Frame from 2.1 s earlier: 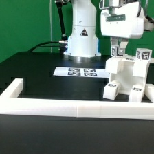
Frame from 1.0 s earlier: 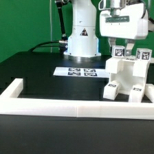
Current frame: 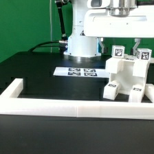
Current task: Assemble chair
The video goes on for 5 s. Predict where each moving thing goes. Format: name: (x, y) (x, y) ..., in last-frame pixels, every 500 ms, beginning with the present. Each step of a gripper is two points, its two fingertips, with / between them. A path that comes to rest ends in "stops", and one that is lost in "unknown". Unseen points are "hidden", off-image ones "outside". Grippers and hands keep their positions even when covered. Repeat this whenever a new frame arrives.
gripper: (108, 53)/(131, 54) (107, 54)/(130, 54) (111, 54)/(124, 54) (113, 54)/(122, 54) (113, 53)/(123, 54) (114, 53)/(122, 54) (115, 53)/(122, 54) (117, 53)/(121, 54) (119, 53)/(120, 54) (120, 53)/(119, 54) (116, 54)/(124, 56)

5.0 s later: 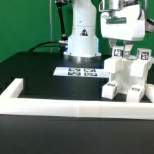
gripper: (116, 54)/(124, 56) (112, 54)/(128, 56) (108, 54)/(130, 55) (106, 54)/(129, 55) (112, 55)/(122, 55) (112, 55)/(122, 55) (113, 55)/(121, 55) (114, 55)/(121, 55) (116, 54)/(121, 56) (118, 54)/(120, 56) (121, 55)/(120, 56)

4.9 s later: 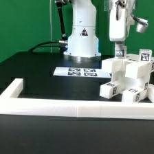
white tagged cube nut: (121, 52) (122, 52) (122, 52) (122, 52) (122, 52) (122, 52) (121, 52) (120, 52) (121, 52) (123, 52) (124, 52)
gripper: (120, 55)/(120, 56) (123, 55)/(120, 56) (121, 54)/(123, 57) (116, 55)/(128, 57) (111, 54)/(132, 56) (109, 54)/(132, 55) (116, 54)/(125, 55) (116, 54)/(125, 55) (118, 54)/(124, 55) (120, 54)/(124, 55) (123, 54)/(124, 56)

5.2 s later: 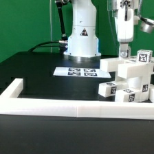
white chair assembly: (130, 77) (131, 77) (132, 76) (135, 75) (139, 73) stops
white tagged cube nut: (125, 52) (126, 52) (130, 53) hidden hidden hidden hidden hidden hidden hidden hidden
white tagged cube nut: (144, 57) (144, 57) (147, 57) (148, 57) (150, 56) stops
gripper: (124, 54)/(124, 56) (127, 54)/(125, 55) (128, 54)/(125, 56) (127, 54)/(128, 57) (119, 54)/(131, 57) (120, 50)/(136, 51) (135, 41)/(153, 40) (134, 43)/(152, 42) (122, 48)/(140, 48) (126, 47)/(144, 47) (135, 43)/(153, 42)

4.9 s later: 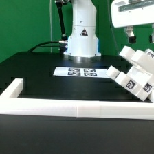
white chair assembly: (140, 73) (137, 74) (134, 75) (131, 76) (129, 76) stops
white tagged cube nut: hidden hidden (132, 52) (128, 52) (123, 53) stops
white tagged cube nut: (151, 56) (151, 56) (151, 56) (147, 57) (143, 57) stops
gripper: (134, 43)/(152, 42) (132, 49)/(151, 49) (125, 53)/(144, 54) (112, 58)/(131, 59) (110, 56)/(129, 57) (115, 48)/(133, 48) (111, 48)/(135, 48) (112, 49)/(135, 48) (111, 52)/(134, 52) (117, 52)/(128, 52) (117, 52)/(128, 52)

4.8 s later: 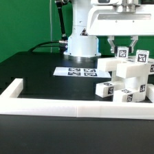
white chair assembly: (128, 77) (128, 76) (126, 76) (124, 76) (123, 76) (123, 76) (123, 76) (123, 76) (121, 76) (119, 75) (117, 75)
white tagged cube nut: (142, 57) (142, 57) (138, 57) (133, 57) (131, 58) (131, 58) (131, 58) (131, 58) (129, 57) (121, 57) (119, 58)
gripper: (117, 52)/(128, 52) (117, 52)/(128, 52) (118, 52)/(127, 52) (119, 52)/(127, 52) (115, 52)/(132, 53) (111, 52)/(135, 52) (111, 52)/(133, 53) (115, 52)/(129, 52) (117, 52)/(127, 52) (117, 52)/(128, 52) (113, 52)/(132, 52)

